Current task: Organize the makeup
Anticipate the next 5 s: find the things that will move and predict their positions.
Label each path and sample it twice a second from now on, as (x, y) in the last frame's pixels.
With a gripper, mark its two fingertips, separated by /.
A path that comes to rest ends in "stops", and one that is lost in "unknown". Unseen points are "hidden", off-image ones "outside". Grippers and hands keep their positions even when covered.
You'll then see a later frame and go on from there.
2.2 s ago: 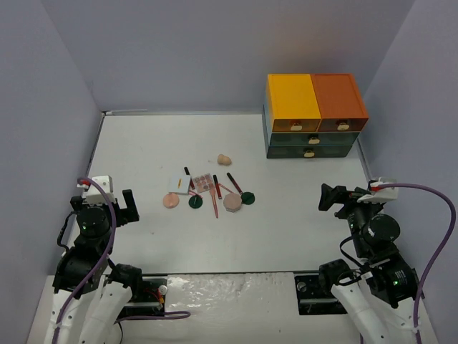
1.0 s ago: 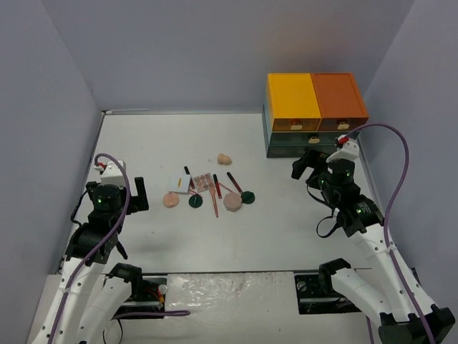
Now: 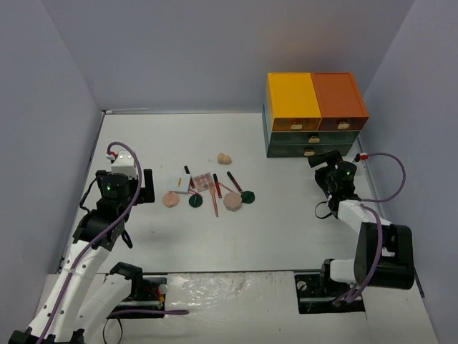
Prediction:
clear drawer of the dark green tier: (308, 150) (308, 150) (308, 150) (308, 150) (308, 150) (308, 150) (309, 151) (310, 156) (312, 164) stops
robot's right gripper: (309, 159)/(317, 173) (308, 160)/(312, 171) (305, 158)/(308, 168) (307, 155)/(309, 165) (306, 152)/(308, 161) (306, 151)/(307, 158) (305, 152)/(306, 156) (307, 161)/(307, 164) (309, 177)/(310, 181) (312, 166)/(318, 178) (285, 174)/(302, 180)

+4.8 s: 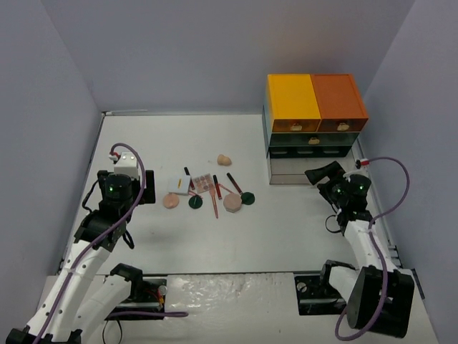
pink octagonal compact: (233, 202) (233, 202) (233, 202) (233, 202) (239, 190) (287, 158) (289, 167) hidden hidden (289, 175) (289, 175)
robot's left gripper: (120, 185)/(149, 185) (119, 186)/(148, 185) (106, 193)/(136, 191) (109, 194)/(139, 192) (111, 194)/(140, 193) (111, 194)/(140, 192) (111, 194)/(140, 192) (112, 194)/(142, 192) (116, 193)/(145, 193) stops
robot's right gripper: (306, 172)/(316, 183) (252, 181)/(273, 177) (223, 205)/(242, 192) (223, 211)/(239, 198) (225, 204)/(237, 194) (278, 154)/(294, 152) (281, 165)/(296, 165) (273, 167)/(294, 165) (228, 165)/(248, 153) (201, 181)/(216, 166) (195, 186)/(210, 177)

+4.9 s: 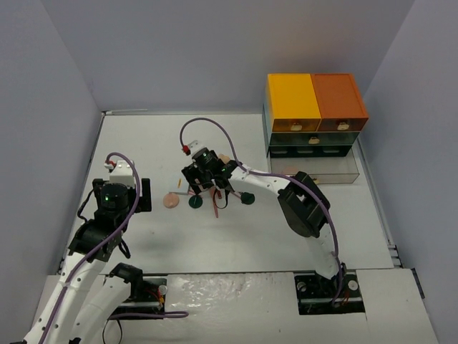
clear square eyeshadow palette: (203, 183) (203, 183) (203, 183) (203, 183) (203, 183) (219, 169) (272, 160) (302, 163) (310, 170) stops
robot's left gripper: (116, 193)/(145, 193) (116, 193)/(145, 193) (117, 193)/(146, 193) (117, 193)/(146, 193) (117, 193)/(146, 193) (117, 193)/(146, 193) (117, 193)/(146, 193) (116, 193)/(145, 193) (114, 193)/(144, 192) (132, 193)/(159, 193) (162, 183)/(185, 182)
robot's right gripper: (195, 186)/(210, 175) (196, 187)/(210, 180) (194, 189)/(209, 181) (194, 189)/(210, 181) (195, 188)/(209, 181) (199, 177)/(213, 170) (258, 160)/(274, 157) (301, 158)/(318, 158) (299, 166)/(319, 166) (298, 157)/(322, 158) (286, 151)/(311, 150)

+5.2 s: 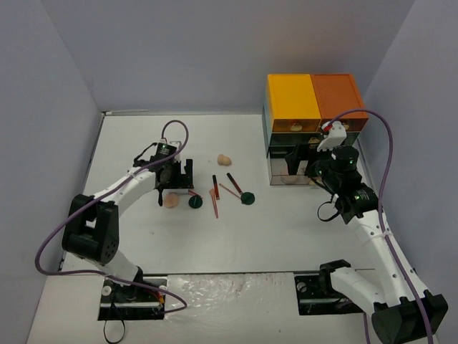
white square palette with yellow stripe: (179, 184) (179, 184) (179, 184) (179, 175) (210, 167) (233, 175) (236, 176) (236, 176) (257, 171) (306, 167) (329, 162)
robot's left gripper: (170, 186)/(192, 185) (171, 187)/(192, 187) (175, 185)/(191, 185) (176, 180)/(191, 181) (210, 166)/(223, 178) (229, 169)/(239, 186) (229, 169)/(239, 186) (230, 169)/(239, 186) (218, 163)/(235, 184) (159, 163)/(183, 169) (147, 179)/(171, 183)
robot's right gripper: (286, 157)/(310, 154) (282, 168)/(306, 164) (281, 171)/(304, 166) (278, 170)/(300, 165) (255, 155)/(269, 153) (236, 163)/(245, 163) (235, 167)/(239, 167) (236, 169)/(237, 169) (262, 164)/(263, 164) (314, 165)/(314, 166) (336, 158)/(337, 160)

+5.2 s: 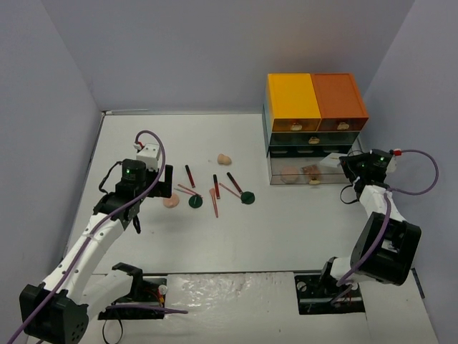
clear drawer of the dark green tier: (313, 168) (313, 168) (313, 168) (313, 168) (313, 168) (312, 165) (310, 156) (309, 152) stops
pink octagonal compact: (289, 175) (289, 175) (289, 175) (289, 175) (289, 174) (288, 170) (287, 158) (286, 152) stops
clear square eyeshadow palette: (311, 173) (311, 173) (311, 173) (311, 173) (311, 172) (310, 167) (308, 156) (307, 150) stops
white square palette with yellow stripe: (333, 160) (335, 160) (333, 162) (331, 167) (330, 167) (329, 162) (326, 153) hidden hidden hidden hidden
robot's right gripper: (340, 159)/(340, 160) (342, 159)/(342, 160) (343, 152)/(345, 161) (335, 153)/(343, 165) (312, 185)/(325, 198) (311, 179)/(322, 192) (312, 158)/(321, 171) (310, 152)/(318, 165) (310, 148)/(318, 160) (315, 140)/(329, 148) (307, 138)/(324, 140)

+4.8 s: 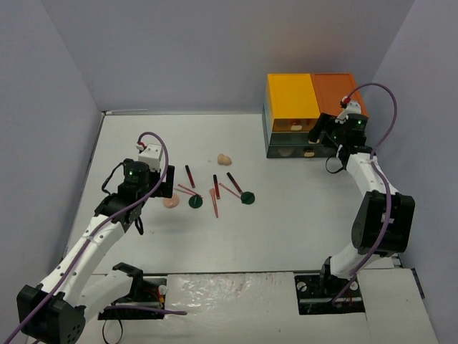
clear drawer of the light teal tier: (313, 138) (313, 138) (313, 138) (313, 138) (313, 138) (316, 143) (318, 151) (318, 155) stops
robot's left gripper: (145, 178)/(170, 182) (145, 178)/(171, 182) (145, 178)/(170, 182) (145, 178)/(170, 182) (145, 178)/(170, 182) (145, 178)/(170, 182) (144, 177)/(170, 182) (144, 177)/(170, 182) (142, 178)/(168, 182) (127, 185)/(155, 187) (126, 189)/(154, 190)
robot's right gripper: (310, 133)/(328, 136) (302, 145)/(318, 147) (305, 143)/(318, 144) (306, 140)/(317, 141) (308, 140)/(316, 140) (310, 151)/(318, 151) (314, 163)/(322, 164) (309, 167)/(326, 169) (272, 163)/(292, 158) (219, 196)/(233, 187) (206, 213)/(212, 210)

